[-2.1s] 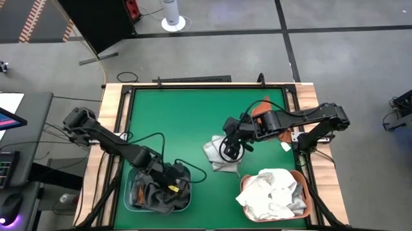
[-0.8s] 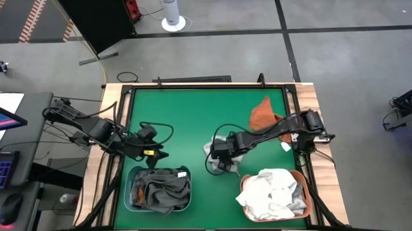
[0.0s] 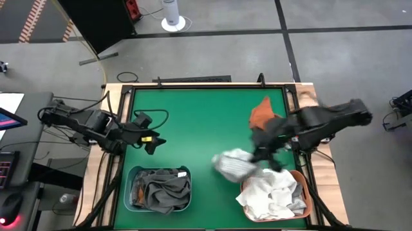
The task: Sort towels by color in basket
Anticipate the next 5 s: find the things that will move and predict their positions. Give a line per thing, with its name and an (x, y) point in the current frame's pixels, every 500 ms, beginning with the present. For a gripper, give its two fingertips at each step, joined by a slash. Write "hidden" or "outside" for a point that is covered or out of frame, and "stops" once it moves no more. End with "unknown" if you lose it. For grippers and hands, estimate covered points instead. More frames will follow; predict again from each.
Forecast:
light grey towel: (236, 165) (282, 182) (297, 190) (291, 190) (284, 191) (281, 191) stops
orange towel: (269, 123) (269, 123) (269, 123) (269, 123) (269, 123) (269, 123) (269, 123) (269, 123) (266, 125) (252, 128) (217, 120)
robot's left gripper: (160, 135)/(165, 141) (160, 130)/(166, 135) (160, 131)/(166, 136) (160, 131)/(166, 137) (156, 131)/(163, 137) (156, 131)/(162, 137) (156, 131)/(162, 137) (156, 131)/(162, 137) (156, 133)/(162, 140) (158, 133)/(163, 140) (179, 126)/(183, 134)
robot's right gripper: (250, 163)/(249, 162) (314, 183)/(312, 182) (289, 179)/(288, 177) (274, 202)/(273, 201) (269, 200)/(268, 196) (288, 206)/(285, 196) (269, 162)/(271, 153) (267, 127)/(275, 120) (266, 127)/(275, 121) (249, 129)/(250, 129) (218, 124)/(219, 123)

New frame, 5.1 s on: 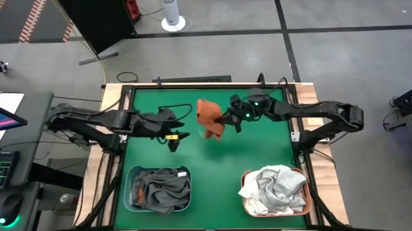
orange towel: (210, 118) (207, 110) (203, 127) (204, 133) (185, 156) (152, 185) (135, 192) (156, 191) (154, 194) stops
robot's left gripper: (185, 124)/(189, 133) (201, 115)/(205, 123) (205, 113)/(209, 120) (214, 120)/(214, 120) (187, 156)/(187, 156) (143, 190)/(143, 190) (135, 192)/(135, 192) (163, 188)/(163, 188) (165, 186)/(165, 186) (165, 187)/(165, 188) (163, 187)/(165, 196)
robot's right gripper: (215, 121)/(215, 120) (211, 117)/(211, 116) (208, 131)/(208, 130) (209, 137)/(208, 135) (212, 143)/(208, 135) (212, 143)/(212, 137) (211, 143)/(211, 137) (212, 147)/(212, 141) (220, 146)/(218, 140) (227, 139)/(224, 132) (226, 138)/(224, 131)

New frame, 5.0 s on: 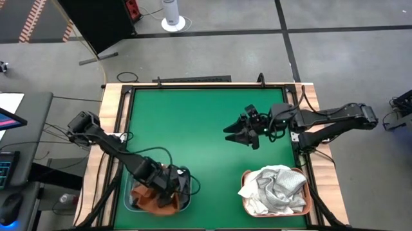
orange towel: (156, 196) (155, 198) (154, 195) (154, 193) (158, 192) (158, 194) (160, 196) (162, 196) stops
robot's left gripper: (163, 187)/(165, 196) (156, 183)/(158, 192) (167, 182)/(166, 192) (164, 187)/(165, 196) (171, 182)/(173, 188) (173, 187)/(174, 194) (171, 177)/(172, 185) (178, 188)/(179, 195) (179, 185)/(179, 192) (180, 174)/(182, 182) (181, 186)/(182, 191)

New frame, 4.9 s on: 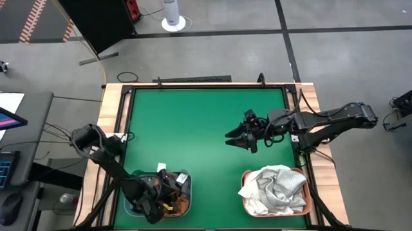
orange towel: (165, 198) (162, 197) (158, 197) stops
robot's left gripper: (181, 186)/(183, 191) (179, 185)/(180, 190) (172, 166)/(172, 171) (168, 148)/(170, 152) (189, 143)/(189, 144) (178, 138)/(178, 138) (169, 133)/(169, 133) (161, 130)/(161, 130) stops
robot's right gripper: (226, 143)/(226, 136) (226, 142)/(226, 136) (228, 142)/(227, 133) (252, 126)/(250, 118) (258, 122)/(256, 117) (273, 114)/(273, 109) (271, 115)/(270, 112) (267, 118)/(267, 114) (263, 119)/(262, 115) (263, 118)/(262, 114) (259, 121)/(260, 117)

